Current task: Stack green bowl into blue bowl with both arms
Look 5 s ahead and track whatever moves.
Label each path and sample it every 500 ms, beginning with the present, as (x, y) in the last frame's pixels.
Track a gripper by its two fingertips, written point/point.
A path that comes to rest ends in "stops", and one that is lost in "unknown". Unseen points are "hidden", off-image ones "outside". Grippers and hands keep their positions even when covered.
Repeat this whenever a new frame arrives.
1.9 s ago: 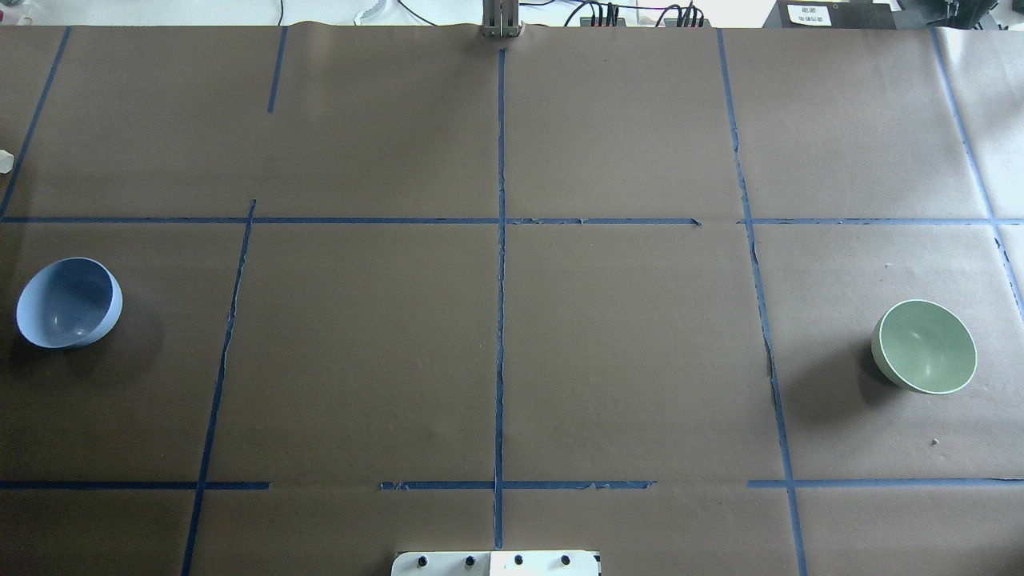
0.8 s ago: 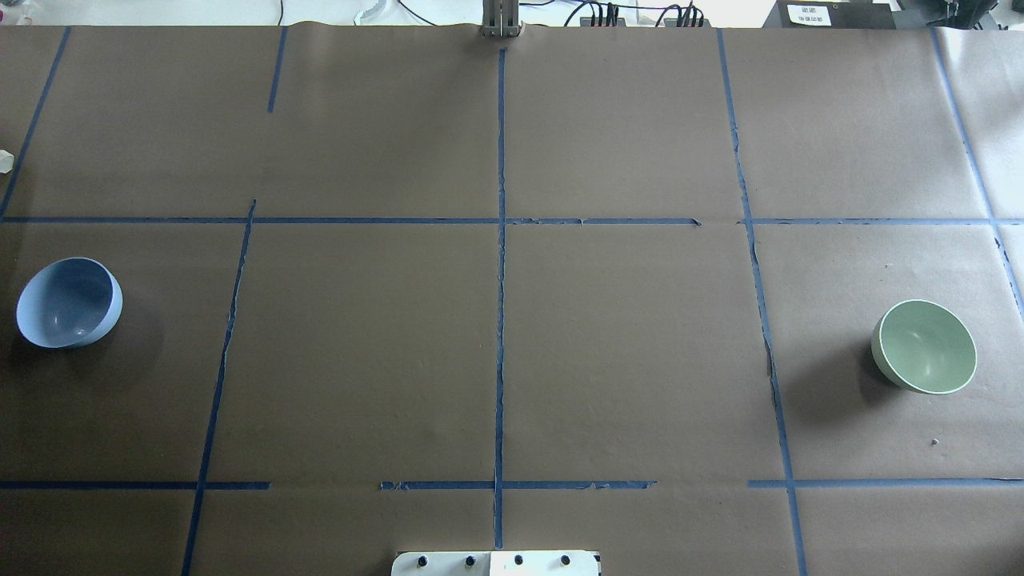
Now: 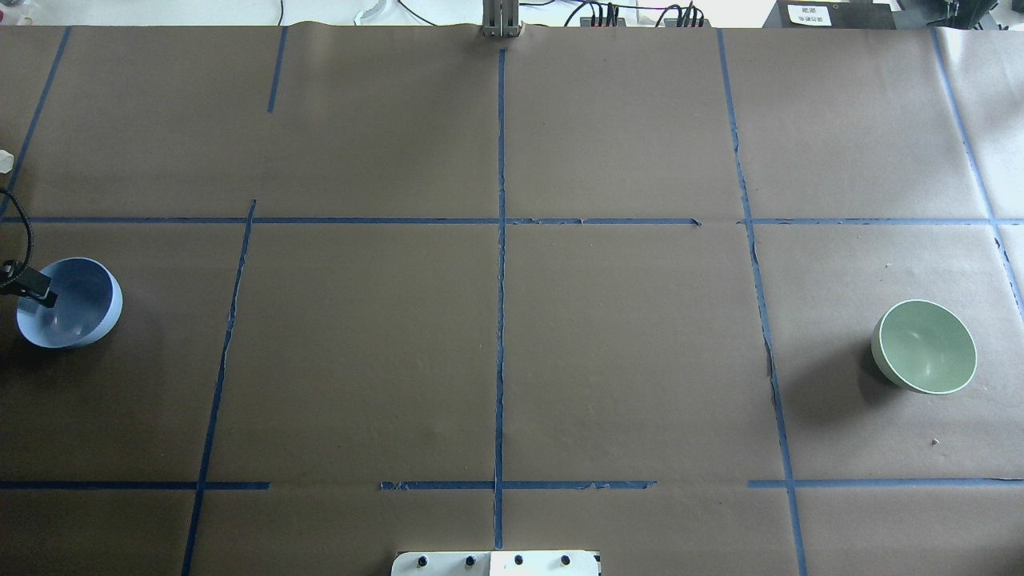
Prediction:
blue bowl: (70, 302) (98, 291) (295, 278) (485, 281) (512, 311) (502, 320) stops
green bowl: (923, 346) (923, 346) (923, 346) (923, 346) (923, 346) (923, 346) (923, 346) (923, 346) (923, 346) (923, 346) (889, 330)
robot's left gripper: outside/(52, 303) (58, 295)/(73, 295) (263, 259)/(266, 258) (446, 299)/(449, 298) (471, 327)/(474, 326) (458, 333)/(469, 331) (442, 312)/(495, 302) (428, 273)/(489, 259) (420, 264)/(481, 249) (416, 260)/(476, 244) (411, 239)/(473, 221)
robot's right gripper: outside outside outside outside outside outside outside (985, 291)/outside (936, 332)/(987, 331) (932, 350)/(968, 349) (920, 339)/(923, 339)

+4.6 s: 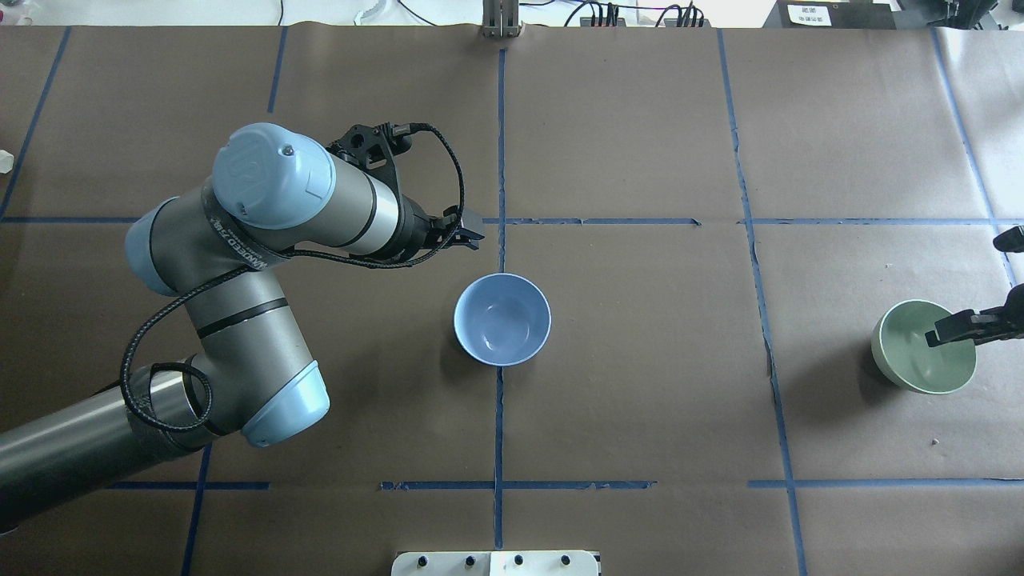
green bowl: (923, 346) (861, 324) (661, 284) (557, 293) (509, 294) (500, 302) (500, 311) stops
robot's left gripper: (415, 258)/(476, 243) (410, 234)/(472, 215) (398, 208)/(461, 185) (395, 204)/(457, 180) (395, 205)/(457, 181) (395, 205)/(457, 181) (394, 206)/(456, 182) (362, 226)/(423, 206) (236, 225)/(296, 220) (4, 175)/(65, 193) outside
robot's right gripper: (935, 351)/(962, 350) (907, 333)/(910, 333) (685, 300)/(688, 301) (559, 318)/(563, 319) (541, 318)/(545, 319) (537, 315)/(541, 316) (517, 311)/(553, 326) (572, 251)/(626, 281) (771, 206)/(827, 222) (971, 224)/outside outside

